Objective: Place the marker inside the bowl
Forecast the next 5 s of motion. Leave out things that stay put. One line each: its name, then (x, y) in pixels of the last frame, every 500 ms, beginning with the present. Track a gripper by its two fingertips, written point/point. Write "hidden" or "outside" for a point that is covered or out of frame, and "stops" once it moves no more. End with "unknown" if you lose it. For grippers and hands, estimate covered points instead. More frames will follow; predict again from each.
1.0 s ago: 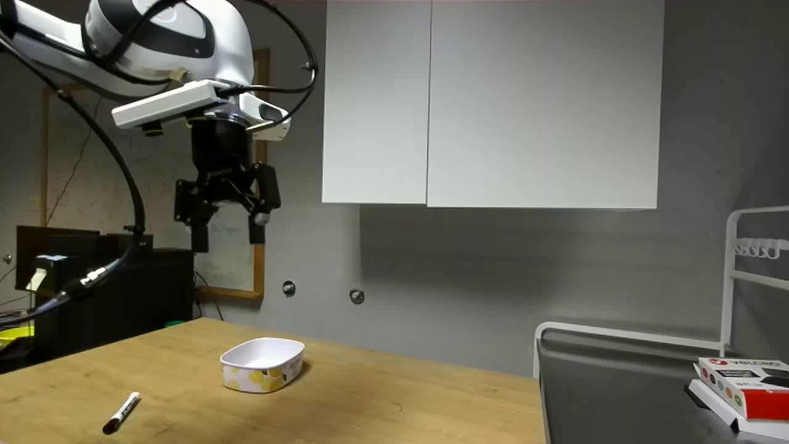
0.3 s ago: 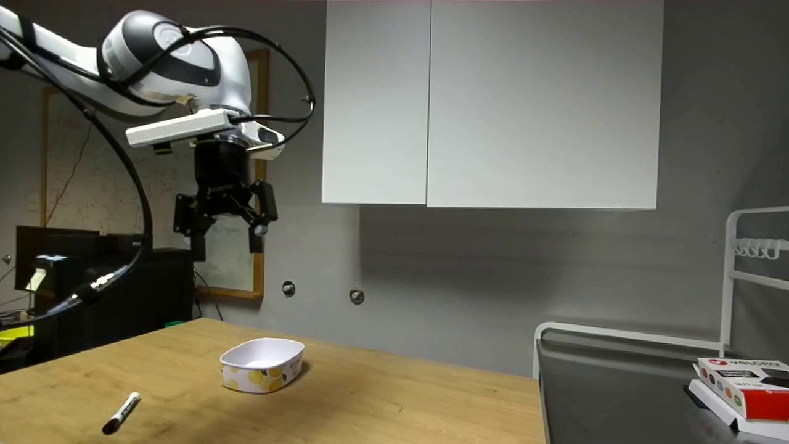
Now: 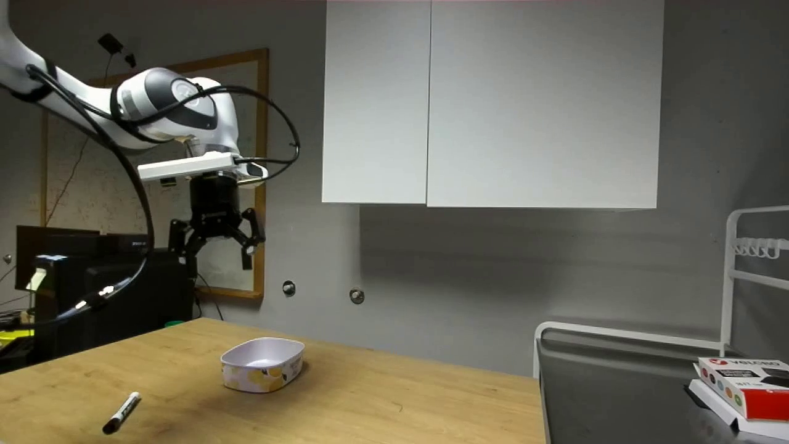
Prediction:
black and white marker: (121, 413) (121, 413) (121, 413) (121, 413) (121, 413) (121, 413) (121, 413) (121, 413) (121, 413) (132, 412) (138, 402)
gripper: (247, 270)/(195, 279) (212, 293)/(161, 303) (187, 314)/(135, 321) (198, 322)/(146, 328) (199, 352)/(149, 359) (176, 381)/(126, 387) (160, 384)/(108, 390) (154, 399)/(101, 404) (151, 407)/(105, 411) (141, 410)/(125, 412) (146, 406)/(132, 408)

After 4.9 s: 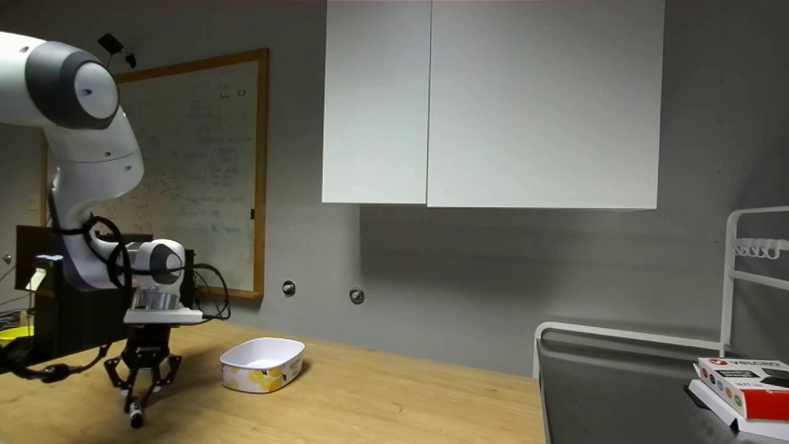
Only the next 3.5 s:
black and white marker: (136, 411) (147, 377) (182, 312) (231, 289) (257, 308) (262, 330) (259, 348) (265, 360)
gripper: (143, 409)/(129, 411) (156, 376)/(143, 379) (194, 310)/(182, 314) (240, 283)/(230, 288) (266, 300)/(258, 304) (263, 325)/(255, 328) (260, 339)/(251, 341) (266, 334)/(242, 341)

